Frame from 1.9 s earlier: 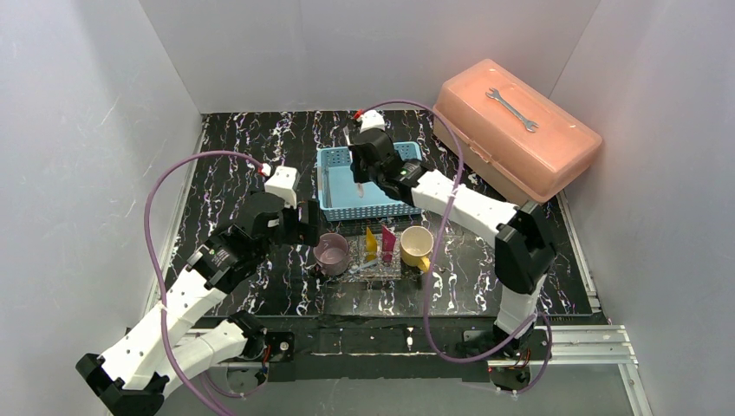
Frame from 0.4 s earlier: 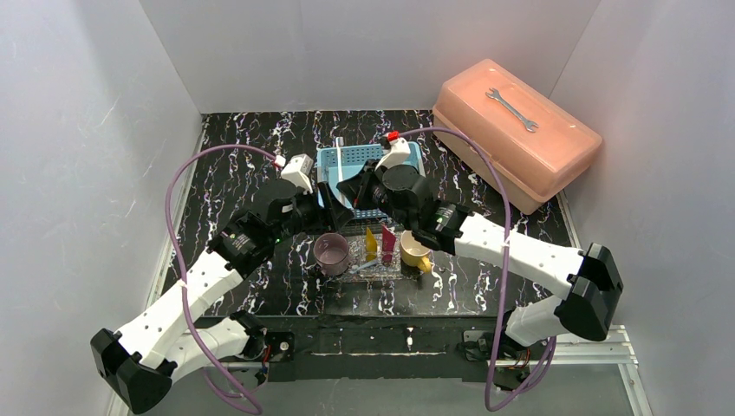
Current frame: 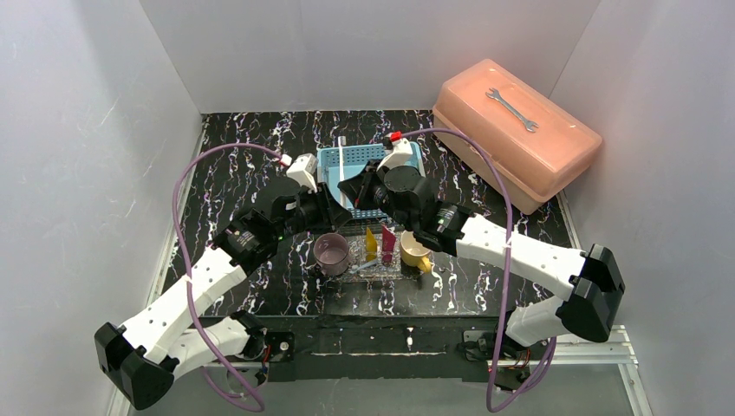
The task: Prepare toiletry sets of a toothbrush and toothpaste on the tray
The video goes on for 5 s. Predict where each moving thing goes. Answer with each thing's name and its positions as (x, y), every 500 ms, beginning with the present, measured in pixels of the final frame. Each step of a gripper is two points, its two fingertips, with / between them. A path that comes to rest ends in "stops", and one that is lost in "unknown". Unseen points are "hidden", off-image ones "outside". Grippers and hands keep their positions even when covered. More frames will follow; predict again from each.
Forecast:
white toothbrush: (342, 172) (344, 175) (346, 183) (347, 196) (352, 210) (355, 219) (354, 222) (354, 223) (354, 223) (363, 220) (375, 237)
robot's left gripper: (345, 212)/(349, 212) (349, 214)/(349, 214) (343, 223)/(344, 223) (337, 236)/(337, 236) (334, 242)/(335, 242) (337, 251)/(337, 251) (336, 250)/(336, 251) (335, 250)/(335, 250) (335, 250)/(335, 250) (328, 240)/(346, 262) (329, 235)/(352, 262)
robot's right gripper: (343, 183)/(344, 183) (342, 183)/(345, 183) (353, 183)/(368, 181) (371, 181)/(384, 179) (367, 184)/(379, 185) (365, 186)/(375, 188) (367, 192)/(374, 194) (369, 194)/(374, 194) (371, 195)/(373, 195) (376, 199)/(378, 199) (395, 214)/(396, 214)

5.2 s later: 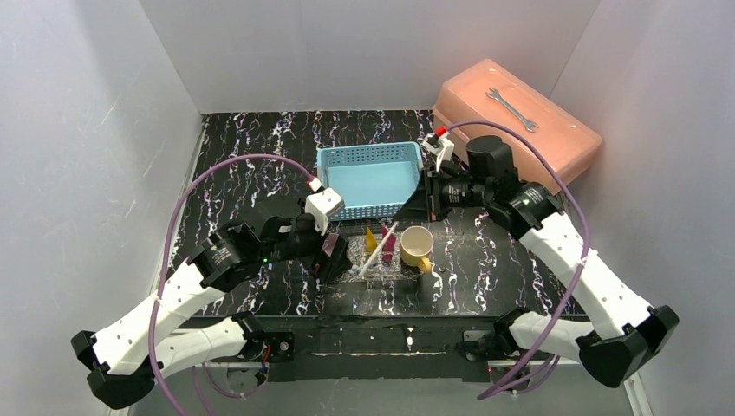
white toothbrush: (379, 248) (396, 248) (409, 249) (393, 257) (385, 260) (380, 261) (377, 263) (378, 263) (380, 263) stops
robot's right gripper: (396, 215)/(398, 214) (422, 216)/(425, 214) (414, 232)/(417, 230) (390, 254)/(393, 250) (391, 249)/(394, 246) (393, 252)/(396, 249) (395, 254)/(398, 252) (399, 255)/(403, 253) stops

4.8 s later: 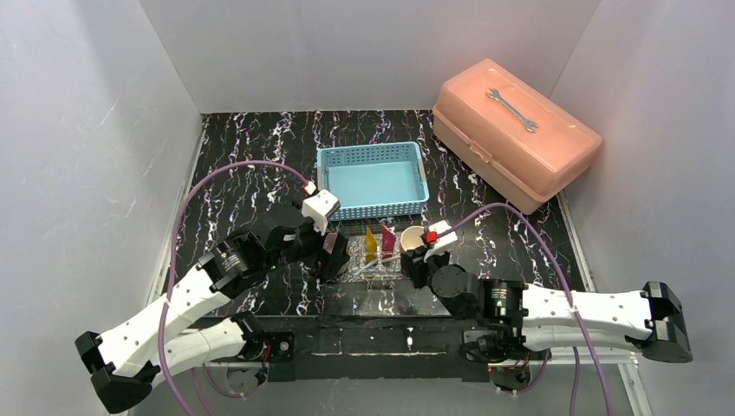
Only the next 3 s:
robot's left gripper: (322, 231)/(349, 255) (322, 231)/(349, 255) (322, 231)/(349, 255) (321, 230)/(348, 253) (310, 209)/(342, 229) (291, 184)/(326, 197) (266, 169)/(305, 177)
robot's right gripper: (404, 252)/(407, 250) (403, 253)/(407, 251) (398, 257)/(416, 249) (393, 246)/(415, 235) (399, 209)/(425, 198) (429, 160)/(458, 155) (468, 133)/(499, 136)

